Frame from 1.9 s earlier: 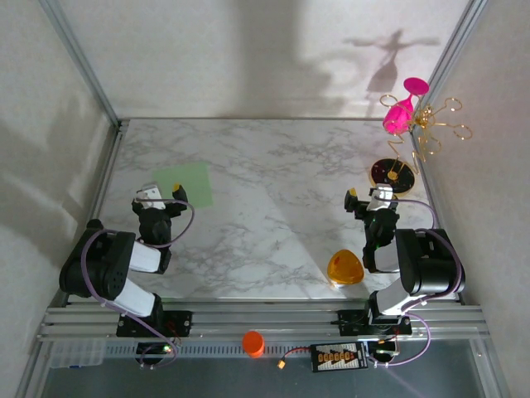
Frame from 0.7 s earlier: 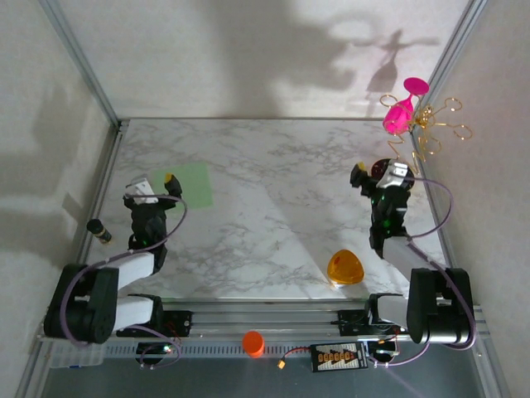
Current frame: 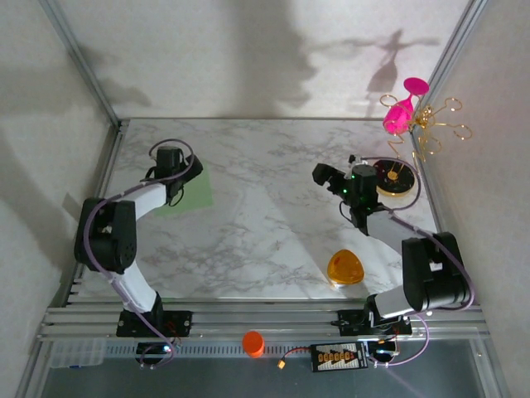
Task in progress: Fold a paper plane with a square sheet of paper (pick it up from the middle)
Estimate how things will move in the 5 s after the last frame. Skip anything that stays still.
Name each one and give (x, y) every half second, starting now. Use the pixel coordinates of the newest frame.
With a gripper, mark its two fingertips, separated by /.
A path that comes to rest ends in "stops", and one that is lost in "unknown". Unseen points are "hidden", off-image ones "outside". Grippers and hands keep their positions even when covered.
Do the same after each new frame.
green square paper sheet: (182, 188) (189, 189) (223, 194) (241, 203) (252, 208) (252, 208) (252, 208) (251, 208) (257, 204) (265, 204) (262, 210)
robot's left gripper: (172, 178)/(194, 164) (183, 189)/(204, 176) (224, 195)/(246, 185) (239, 202)/(261, 191) (237, 202)/(265, 202) (243, 203)/(267, 207) (243, 204)/(267, 206) (243, 204)/(262, 205) (256, 202)/(264, 200) (259, 201)/(265, 198) (250, 209)/(254, 207)
robot's right gripper: (318, 168)/(339, 178) (309, 159)/(329, 169) (309, 164)/(330, 175) (290, 179)/(305, 188) (291, 184)/(310, 197) (307, 183)/(328, 197) (307, 183)/(328, 198) (307, 184)/(328, 198) (305, 182)/(325, 196) (295, 181)/(311, 193) (292, 188)/(305, 197)

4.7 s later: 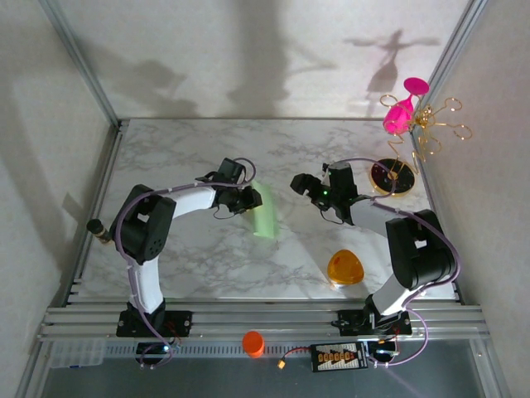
robot's left gripper: (255, 206)/(260, 204) (250, 209)/(254, 207) (250, 210)/(255, 209) (250, 209)/(256, 208) (238, 216)/(253, 211) (238, 216)/(248, 212) (238, 216)/(251, 211) stops
robot's right gripper: (293, 184)/(308, 195) (286, 193)/(293, 198) (267, 201)/(269, 201) (266, 204)/(266, 204) (266, 204)/(267, 204) (263, 199)/(268, 202) (275, 187)/(283, 192) (276, 188)/(286, 194) (275, 192)/(281, 196) (266, 200)/(270, 202) (265, 203)/(267, 204)

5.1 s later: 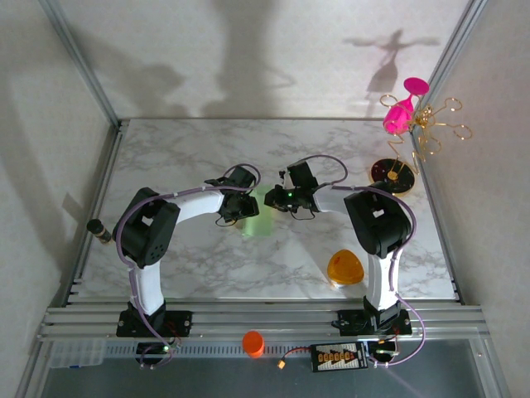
robot's left gripper: (237, 219)/(253, 215) (237, 219)/(253, 215) (237, 218)/(253, 214) (238, 205)/(253, 200) (258, 204)/(261, 202) (258, 209)/(260, 208) (243, 210)/(246, 209) (250, 203)/(252, 202) (246, 206)/(248, 205) (249, 194)/(252, 193) (246, 198)/(249, 197)

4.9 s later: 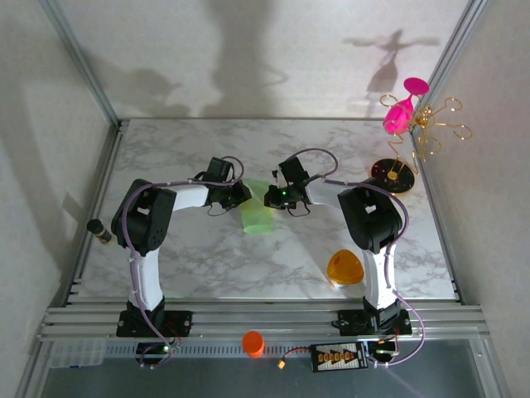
robot's left gripper: (247, 199)/(249, 197) (231, 187)/(233, 185) (253, 189)/(255, 188) (238, 185)/(240, 183) (247, 180)/(249, 178) (245, 182)/(246, 181) (236, 177)/(238, 176) (250, 208)/(251, 207) (235, 213)/(236, 212) (249, 215)/(251, 215) (239, 226)/(241, 225)

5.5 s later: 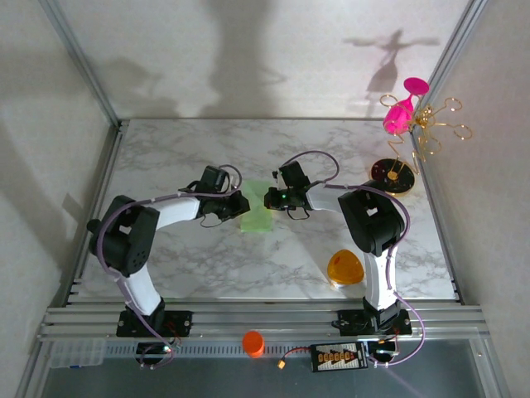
robot's left gripper: (248, 210)/(250, 210) (239, 219)/(241, 219) (250, 219)/(252, 218) (237, 232)/(239, 231) (246, 197)/(247, 196) (252, 197)/(254, 196) (250, 202)/(252, 200) stops
robot's right gripper: (269, 208)/(270, 208) (269, 208)/(269, 208) (269, 208)/(269, 208) (269, 208)/(269, 208) (267, 203)/(270, 204) (277, 189)/(286, 193) (281, 201)/(291, 206) (275, 210)/(284, 215) (273, 217)/(282, 221) (272, 219)/(279, 223) (274, 219)/(276, 220)

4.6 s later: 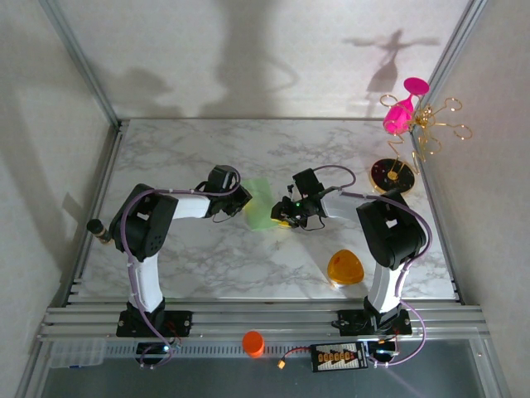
robot's right gripper: (272, 219)/(278, 222) (274, 219)/(276, 220) (279, 222)/(279, 222) (275, 220)/(276, 220) (264, 210)/(264, 211) (256, 212)/(256, 212) stops

